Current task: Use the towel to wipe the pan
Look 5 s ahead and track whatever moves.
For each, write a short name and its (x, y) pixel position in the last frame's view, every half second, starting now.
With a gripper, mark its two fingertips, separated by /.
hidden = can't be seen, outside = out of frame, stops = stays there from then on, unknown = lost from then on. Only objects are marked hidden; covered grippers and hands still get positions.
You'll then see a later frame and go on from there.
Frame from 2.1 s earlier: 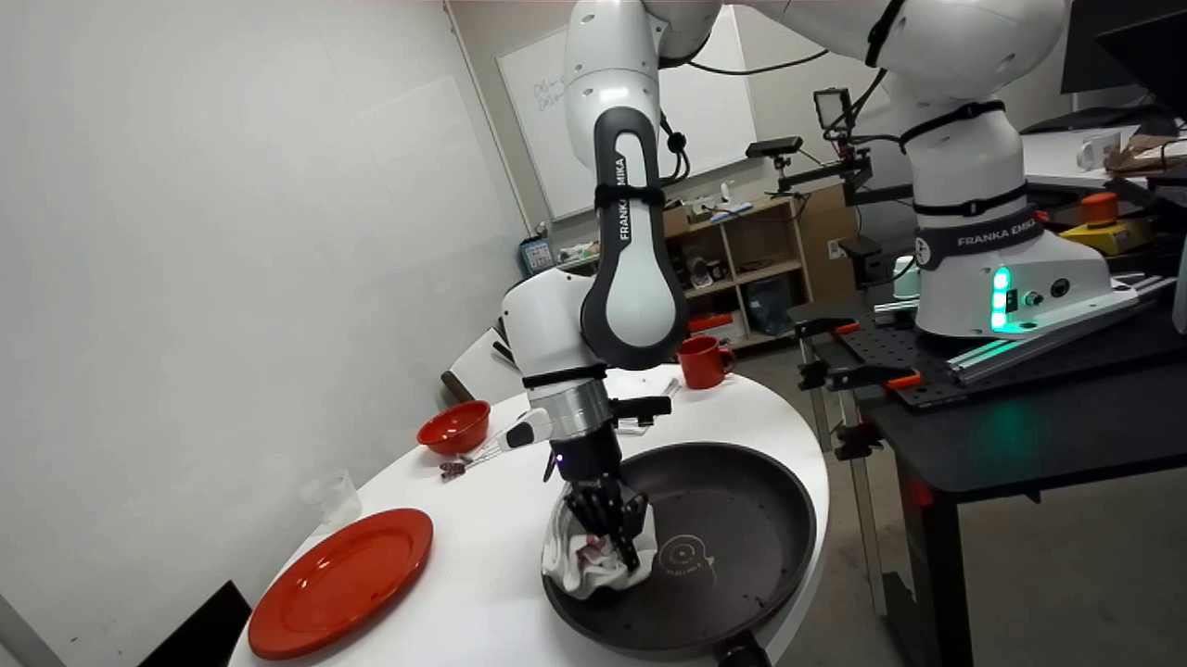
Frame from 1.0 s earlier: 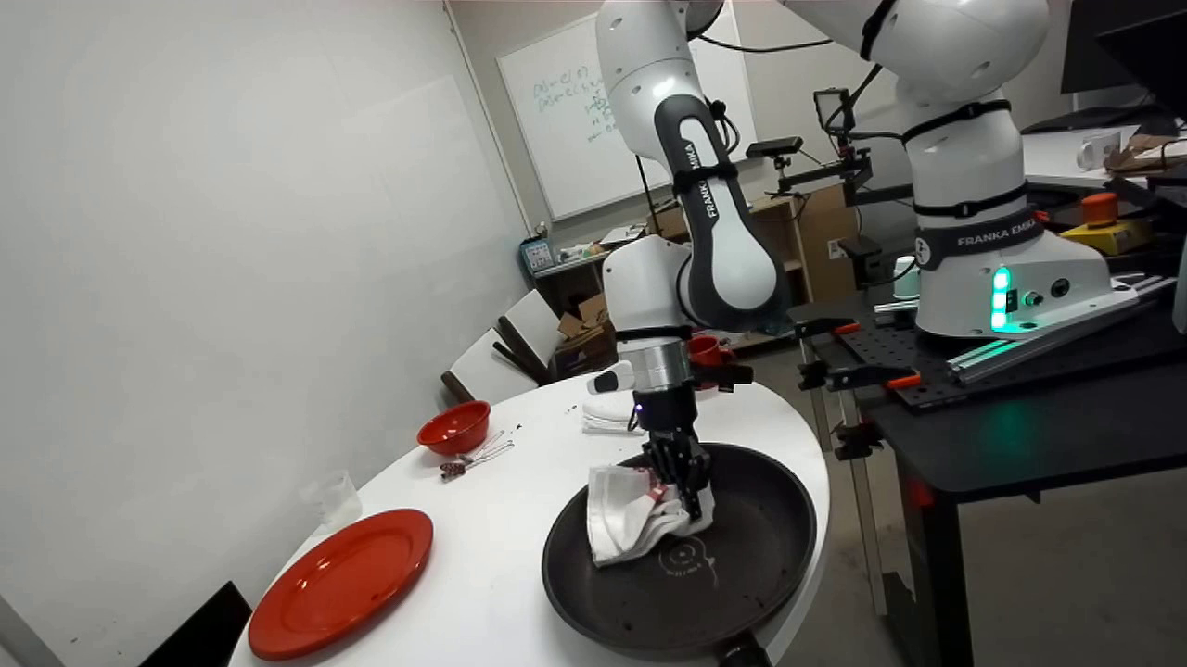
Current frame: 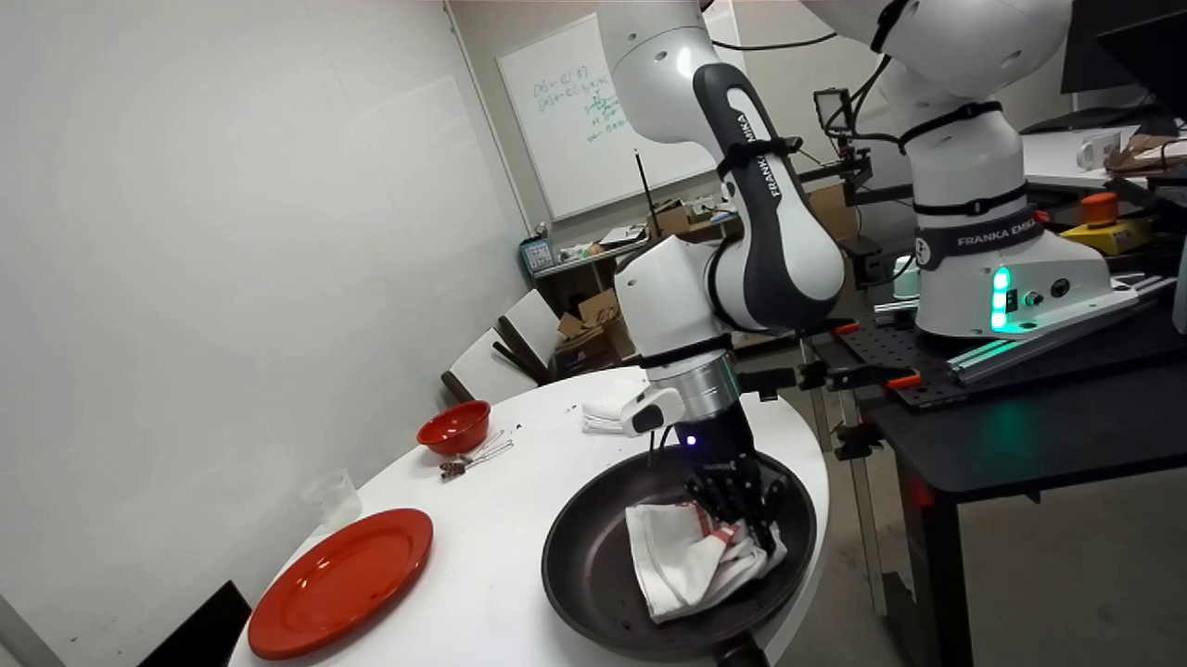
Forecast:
white towel with red stripes: (697, 560) (659, 578) (623, 584) (606, 563) (622, 529) (638, 495) (645, 456) (638, 429) (629, 408) (626, 384) (624, 362)
gripper: (756, 558)/(764, 559) (724, 579)/(733, 579) (660, 579)/(669, 580) (622, 559)/(630, 561) (626, 506)/(634, 508) (665, 464)/(672, 466) (669, 431)/(675, 433) (651, 399)/(654, 400) (643, 372)/(644, 373) (638, 349)/(639, 349) (636, 335)/(635, 335)

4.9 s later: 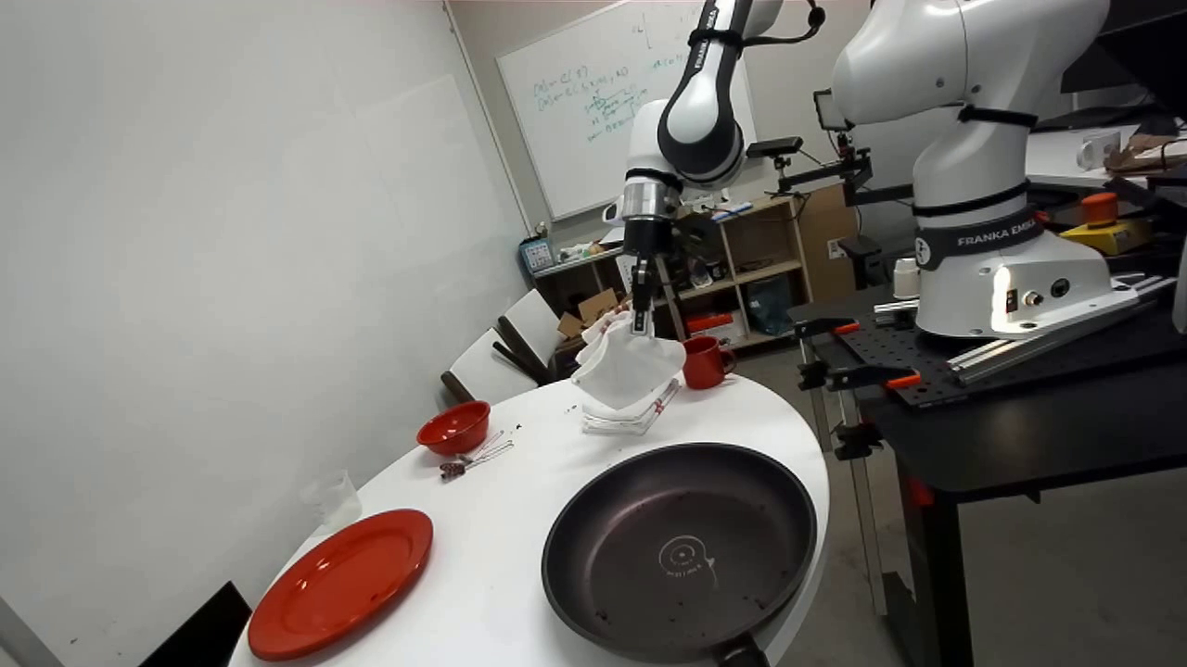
white towel with red stripes: (625, 363) (616, 355) (609, 354) (608, 354) (602, 350) (597, 345) (606, 345) (608, 346) (610, 351) (606, 372) (600, 394)
gripper: (637, 336)/(636, 336) (625, 327)/(624, 326) (614, 323)/(613, 322) (614, 323)/(613, 322) (603, 325)/(600, 324) (596, 322)/(593, 323) (603, 322)/(600, 324) (603, 325)/(599, 328) (602, 333)/(599, 336) (601, 360)/(598, 364) (594, 387)/(592, 391)

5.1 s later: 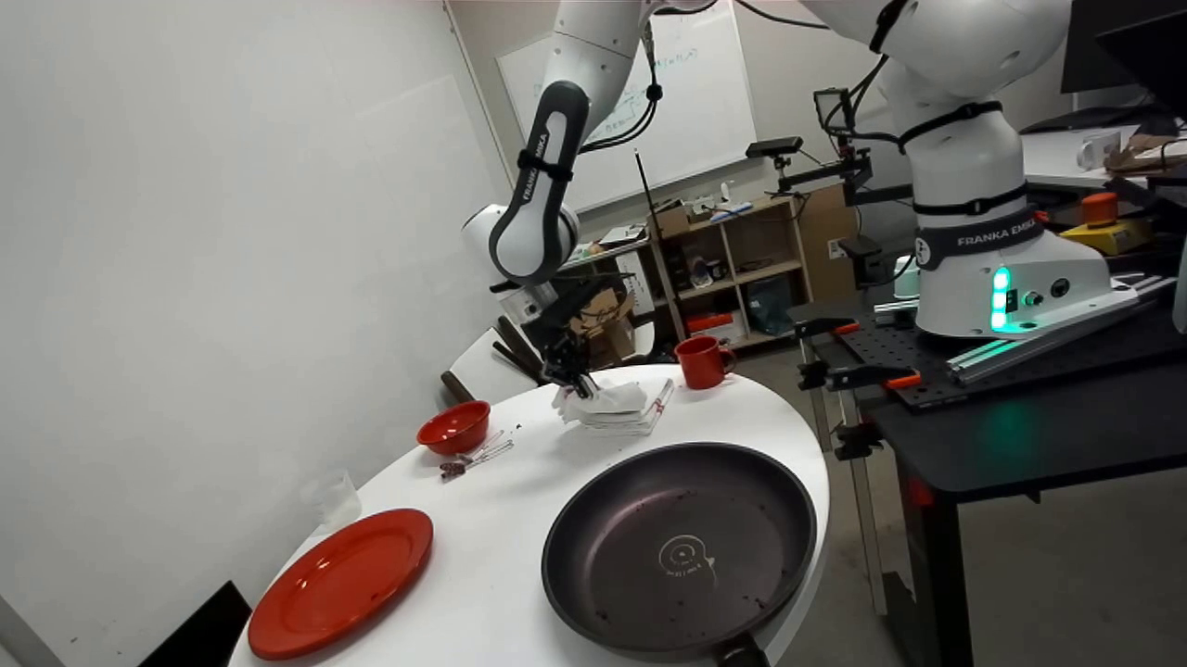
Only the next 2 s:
white towel with red stripes: (599, 400) (603, 408) (604, 413) (605, 423) (605, 424)

